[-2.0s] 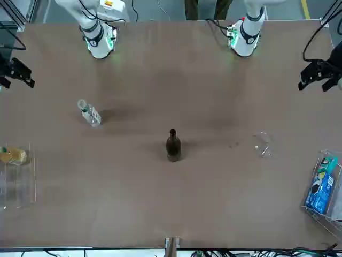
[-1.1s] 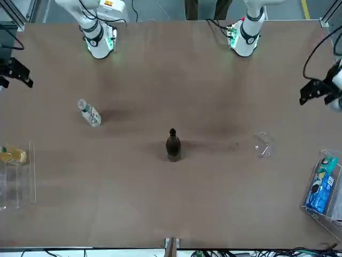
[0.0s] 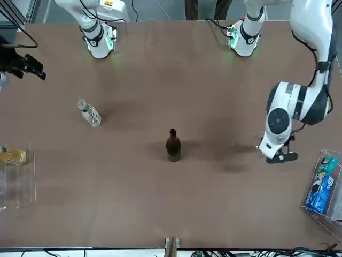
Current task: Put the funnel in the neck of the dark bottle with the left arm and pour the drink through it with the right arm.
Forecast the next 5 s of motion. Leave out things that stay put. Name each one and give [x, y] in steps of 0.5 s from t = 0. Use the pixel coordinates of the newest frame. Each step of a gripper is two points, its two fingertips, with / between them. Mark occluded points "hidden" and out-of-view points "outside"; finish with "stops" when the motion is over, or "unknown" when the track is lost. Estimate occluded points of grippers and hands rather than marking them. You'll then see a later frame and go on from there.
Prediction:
clear funnel: [263, 145] hidden hidden hidden [250, 145] [220, 127] [193, 105] [188, 110] [183, 115] [177, 120] [176, 122]
left gripper: [44, 80]/[22, 78] [51, 78]/[30, 79] [45, 82]/[28, 91] [47, 88]/[34, 103] [55, 94]/[48, 115] [69, 99]/[65, 119] [80, 102]/[77, 122] [82, 104]/[80, 123] [85, 105]/[84, 124] [88, 106]/[87, 125] [92, 106]/[91, 125]
right gripper: [263, 146]/[281, 147] [262, 144]/[277, 146] [265, 144]/[271, 145] [263, 143]/[267, 144] [256, 141]/[260, 142] [231, 125]/[234, 126] [205, 107]/[207, 108] [199, 112]/[201, 113] [194, 117]/[196, 118] [189, 123]/[191, 124] [187, 124]/[189, 125]

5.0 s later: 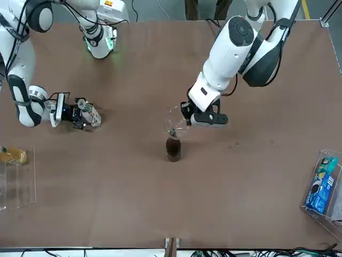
clear plastic drink bottle: [90, 114] [90, 114] [90, 114] [89, 114] [86, 114] [80, 116] [76, 118] [77, 119] [86, 116] [95, 114] [104, 108]
left gripper: [92, 106]/[91, 125] [95, 105]/[94, 124] [97, 106]/[96, 123] [97, 108]/[95, 121] [93, 108]/[91, 121] [86, 110]/[85, 123] [83, 113]/[81, 127] [85, 113]/[82, 127] [94, 109]/[90, 123] [104, 105]/[97, 118] [112, 100]/[104, 111]
right gripper: [187, 124]/[189, 125] [184, 125]/[187, 125] [181, 123]/[192, 122] [208, 118]/[220, 127] [214, 113]/[224, 132] [203, 114]/[209, 139] [193, 116]/[194, 145] [184, 118]/[183, 149] [178, 120]/[178, 148] [173, 121]/[173, 148] [169, 125]/[170, 146]

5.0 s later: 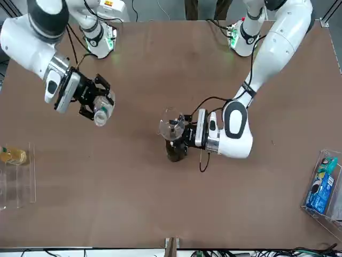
clear plastic drink bottle: [104, 108] [121, 95] [136, 81] [146, 85] [156, 89] [161, 89] [167, 88] [172, 88] [174, 86] stops
left gripper: [112, 100]/[104, 111] [129, 87]/[118, 97] [144, 74]/[133, 82] [154, 79]/[142, 85] [163, 83]/[151, 87] [169, 84]/[157, 87] [175, 85]/[163, 87] [180, 85]/[168, 86] [182, 84]/[169, 85] [183, 84]/[170, 84] [184, 86]/[171, 85]
right gripper: [169, 125]/[170, 146] [169, 128]/[169, 144] [167, 132]/[167, 141] stops

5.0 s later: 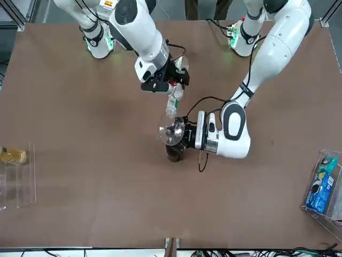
clear plastic drink bottle: [177, 87] [178, 85] [178, 85] [177, 85] [170, 89] [156, 90] [128, 112] [92, 125] [59, 126] [44, 124] [49, 121]
left gripper: [184, 86]/[171, 85] [185, 85]/[172, 84] [185, 85]/[172, 84] [184, 85]/[171, 84] [178, 86]/[165, 87] [164, 85]/[150, 87] [135, 105]/[121, 109] [99, 115]/[86, 125] [66, 118]/[53, 131] [52, 117]/[41, 133] [57, 117]/[51, 132]
right gripper: [167, 132]/[167, 141] [167, 132]/[167, 141] [167, 132]/[167, 141] [167, 132]/[167, 141] [167, 131]/[167, 141] [167, 127]/[167, 144] [168, 122]/[166, 149] [175, 125]/[172, 153] [205, 137]/[200, 160] [234, 134]/[234, 161] [257, 122]/[267, 150]

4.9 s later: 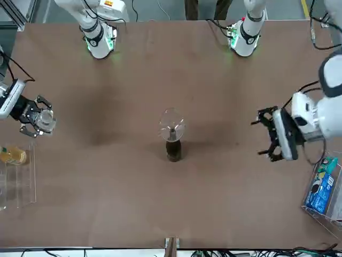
clear plastic drink bottle: [45, 121] [63, 120] [72, 117] [81, 113] [88, 110] [92, 112] [92, 112] [93, 112] stops
left gripper: [54, 117]/[48, 132] [70, 117]/[66, 129] [78, 112]/[75, 125] [87, 108]/[84, 120] [94, 104]/[92, 117] [98, 106]/[96, 118] [98, 107]/[97, 119] [98, 105]/[97, 120] [99, 104]/[97, 121] [99, 103]/[97, 124] [94, 104]/[91, 124]
right gripper: [251, 124]/[258, 153] [282, 114]/[302, 135] [286, 103]/[308, 117] [289, 92]/[314, 100] [290, 85]/[316, 87] [298, 87]/[322, 87] [291, 89]/[317, 89] [292, 93]/[317, 92] [292, 96]/[317, 96] stops

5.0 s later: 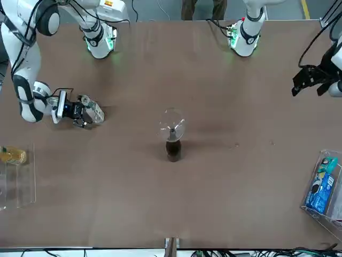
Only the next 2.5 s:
left gripper: [94, 104]/[91, 124] [84, 102]/[81, 122] [74, 99]/[71, 120] [62, 97]/[58, 118] [47, 94]/[41, 115] [35, 92]/[27, 112]

